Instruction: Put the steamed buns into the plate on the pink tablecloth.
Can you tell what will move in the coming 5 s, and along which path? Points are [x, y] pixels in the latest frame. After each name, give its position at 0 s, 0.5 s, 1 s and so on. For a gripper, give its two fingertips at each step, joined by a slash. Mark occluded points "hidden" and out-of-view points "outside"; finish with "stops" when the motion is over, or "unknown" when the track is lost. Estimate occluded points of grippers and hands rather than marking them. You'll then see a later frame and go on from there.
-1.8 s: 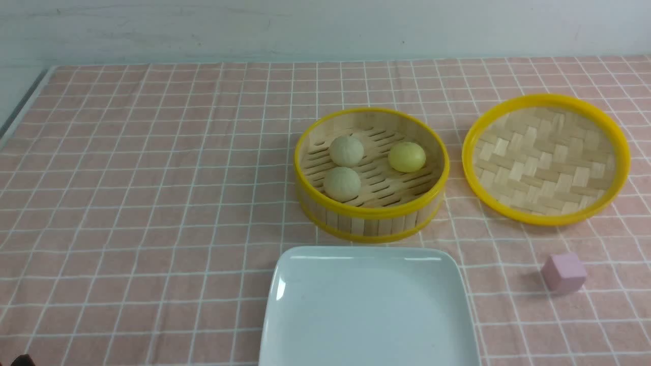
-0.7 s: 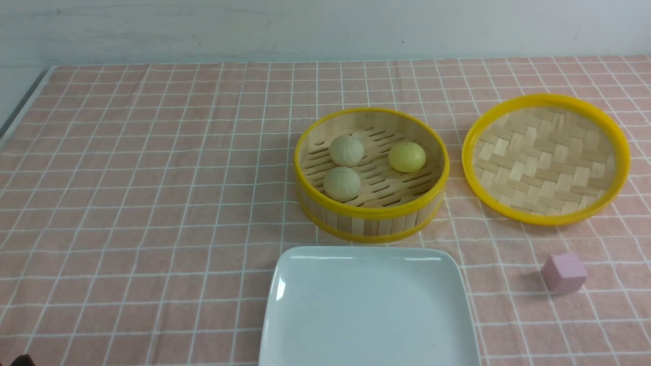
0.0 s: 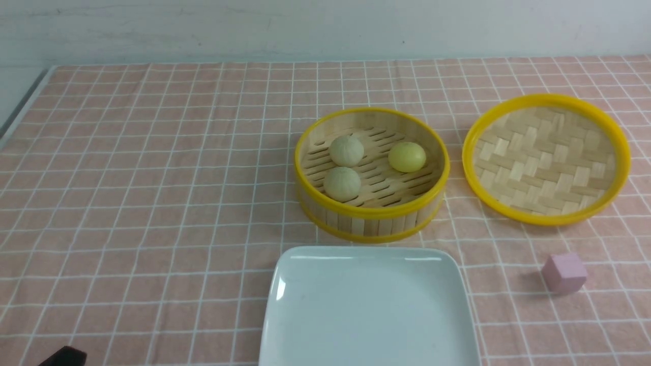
yellow steamed bun: [407, 157] [407, 157] [407, 157] [407, 157] [420, 164] [454, 184] [437, 246] [413, 303] stops
robot's left gripper: outside/[71, 357] [34, 333]/[34, 333] outside [82, 363]/[84, 362] [81, 362]/[86, 360] [80, 362]/[87, 359] [80, 358]/[88, 354] [79, 355]/[89, 351] [131, 341]/[137, 338] [326, 205]/[326, 205] [339, 161]/[358, 159]
robot's right gripper: outside outside [535, 279]/[536, 279] [403, 150]/[422, 144] [394, 156]/[406, 149] [448, 135]/[449, 135] [395, 292]/[405, 285] [450, 261]/[479, 242] outside outside outside

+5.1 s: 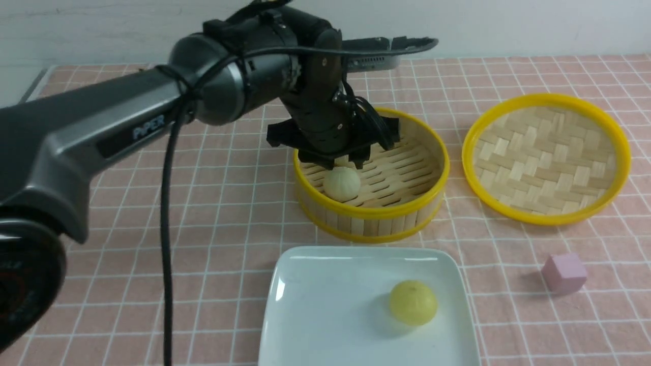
white steamed bun: [342, 183] [339, 166] [327, 201] [326, 290] [324, 307] stops
white steamed bun: hidden hidden [346, 150] hidden hidden [346, 150] [347, 152] [328, 109] [337, 173] [354, 266] [364, 322]
robot's left gripper: [335, 161]/[362, 160] [332, 181]/[348, 183] [294, 113]/[297, 113] [329, 275]/[338, 277] [344, 207]/[376, 210] [345, 105]/[352, 105] [338, 147]/[358, 149] [333, 93]/[336, 93] [367, 290]/[369, 291] [381, 315]/[384, 316] [354, 299]/[385, 312]

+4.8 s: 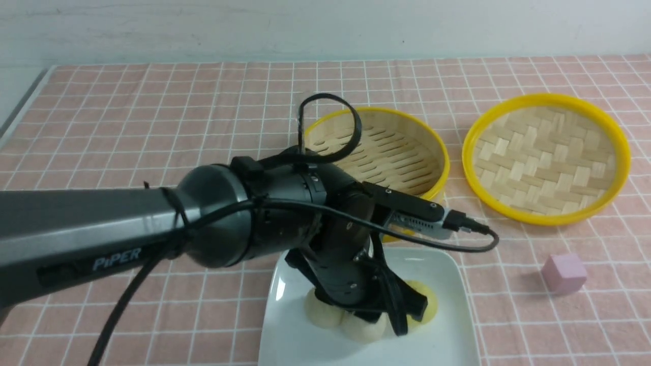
robot's left gripper: [360, 305]/[378, 313] [368, 253]/[405, 267] [373, 249]/[393, 257] [376, 247]/[376, 247] [369, 230]/[369, 230] [245, 121]/[245, 121] [223, 196]/[224, 196] [217, 258]/[219, 258] [152, 279]/[155, 279] [25, 354]/[31, 353] outside

